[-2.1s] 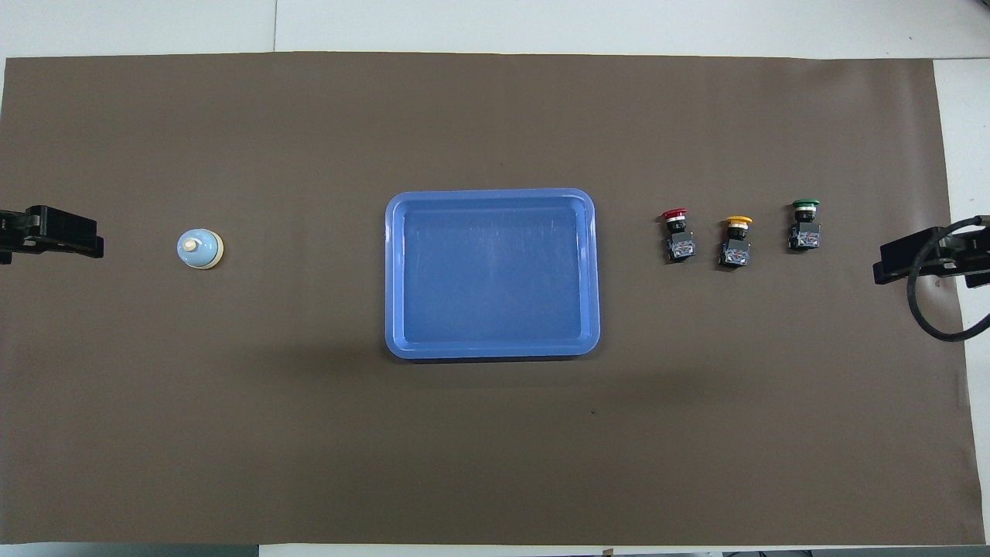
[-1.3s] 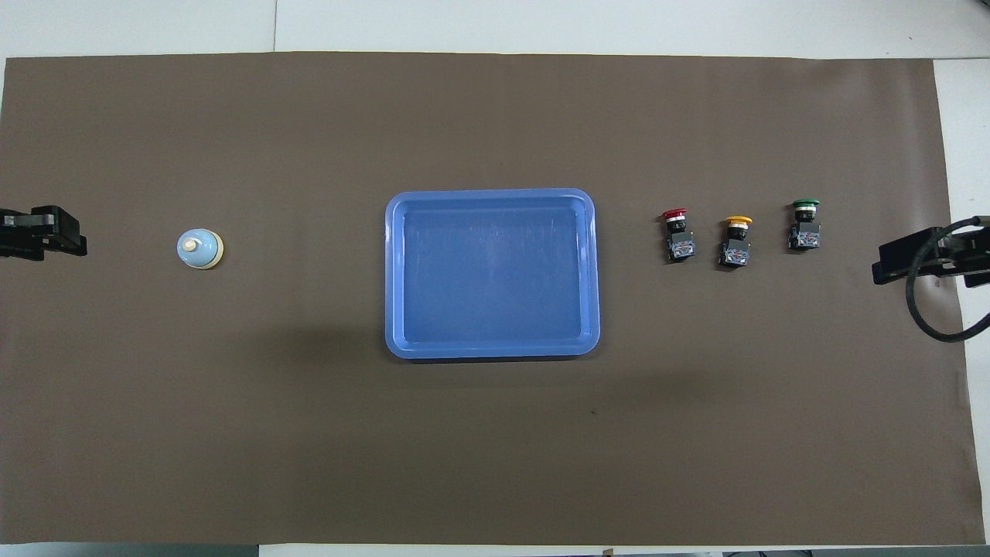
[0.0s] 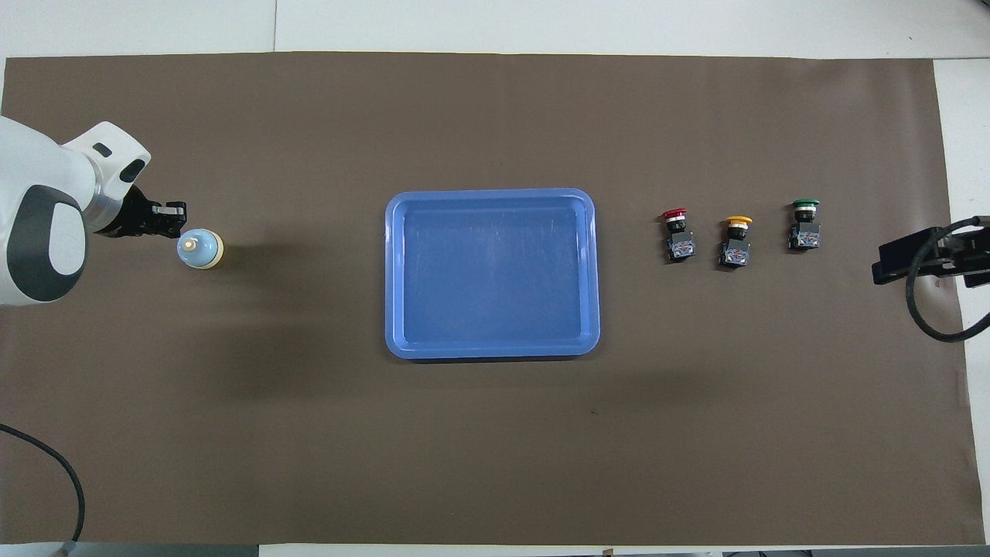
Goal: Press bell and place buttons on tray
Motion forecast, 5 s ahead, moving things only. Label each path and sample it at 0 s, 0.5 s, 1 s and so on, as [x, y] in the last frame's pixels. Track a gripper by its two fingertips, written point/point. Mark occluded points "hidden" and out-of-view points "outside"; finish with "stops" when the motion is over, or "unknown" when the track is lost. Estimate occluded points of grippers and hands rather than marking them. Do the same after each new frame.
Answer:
green push button: [804, 224] [804, 224] [804, 224] [804, 224] [804, 224] [804, 224] [804, 224] [804, 224] [804, 224] [795, 212] [704, 210]
robot's left gripper: [170, 229]/[169, 229] [186, 240]/[185, 240] [179, 246]/[179, 246] [132, 266]/[80, 271] [121, 289]/[40, 296] [141, 283]/[61, 288] [141, 282]/[62, 286] [134, 281]/[53, 286] stops
robot's right gripper: [970, 276]/[882, 273] [970, 276]/[882, 273] outside/[917, 267] outside/[951, 233] [948, 218]/[881, 212] [898, 217]/[838, 212] [854, 222]/[800, 219] [841, 228]/[791, 225] [821, 230]/[799, 228] [802, 217]/[778, 214] [659, 237]/[634, 233]

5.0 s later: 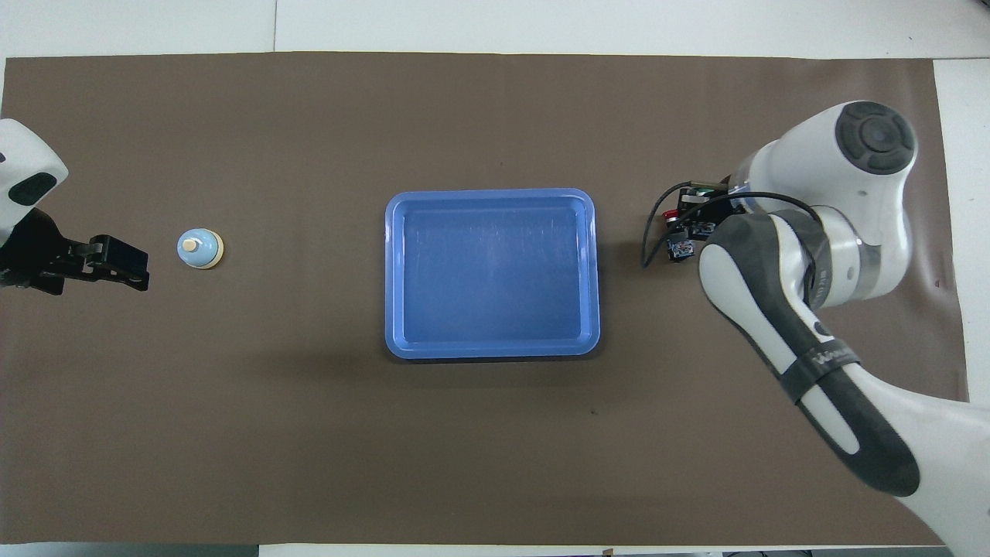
green push button: [704, 210] hidden hidden [551, 272] [551, 272] [551, 272] [551, 272] [551, 272] [551, 272] hidden hidden
yellow push button: hidden [736, 241] [736, 241] hidden [736, 241] [736, 241] [736, 241] [730, 238] [703, 225] hidden hidden
robot's right gripper: [665, 235]/[641, 230] [563, 278]/[538, 276] [570, 276]/[540, 273] [638, 254]/[579, 249] [771, 223]/[711, 220] [783, 231]/[726, 224] [767, 239]/[713, 233] [754, 249]/[707, 244] [738, 241]/[715, 237] [581, 255]/[556, 249] [517, 280]/[494, 275]

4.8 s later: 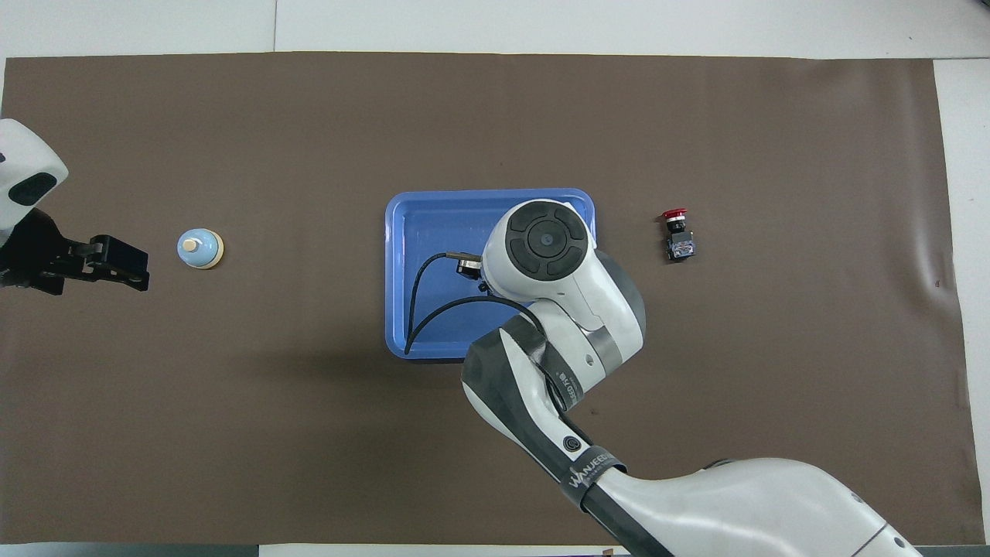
red push button: [678, 235] [678, 235] [678, 235] [678, 235] [678, 235] [676, 235] [670, 233] [577, 250] hidden hidden hidden
robot's right gripper: [514, 281]/[490, 275] [513, 280]/[490, 275] [557, 268]/[501, 254] [689, 238]/[631, 231] [725, 232]/[671, 237] [709, 235]/[657, 241] [686, 241]/[663, 242] [608, 245]/[584, 240] [494, 297]/[471, 292] [467, 299]/[443, 295] [495, 287]/[439, 277]

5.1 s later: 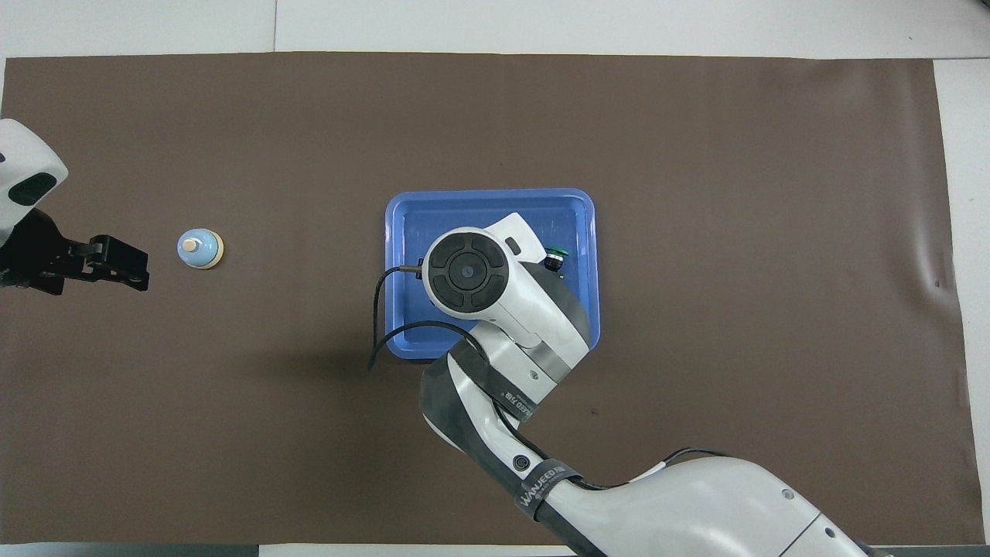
robot's left gripper: [134, 281]/[53, 286] [134, 281]/[53, 286] [134, 281]/[53, 286] [134, 281]/[53, 286] [134, 281]/[53, 286] [134, 281]/[53, 287] [123, 254]/[93, 257] [150, 243]/[150, 243] [170, 245]/[169, 245] [185, 245]/[184, 245] [171, 243]/[171, 243]
robot's right gripper: [506, 276]/[449, 266] [666, 205]/[597, 202] [857, 218]/[772, 222] [891, 242]/[808, 240] [897, 235]/[814, 232] [881, 268]/[800, 268] [885, 280]/[802, 280] [873, 282]/[792, 281] stops

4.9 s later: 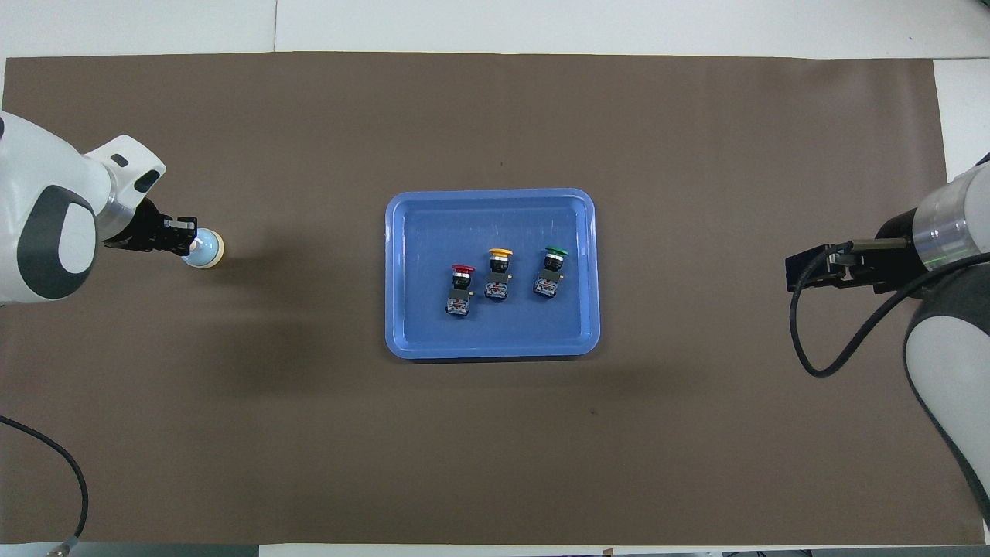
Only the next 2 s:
robot's left gripper: [179, 247]/[179, 247] [154, 246]/[138, 248] [129, 286]/[49, 294] stops

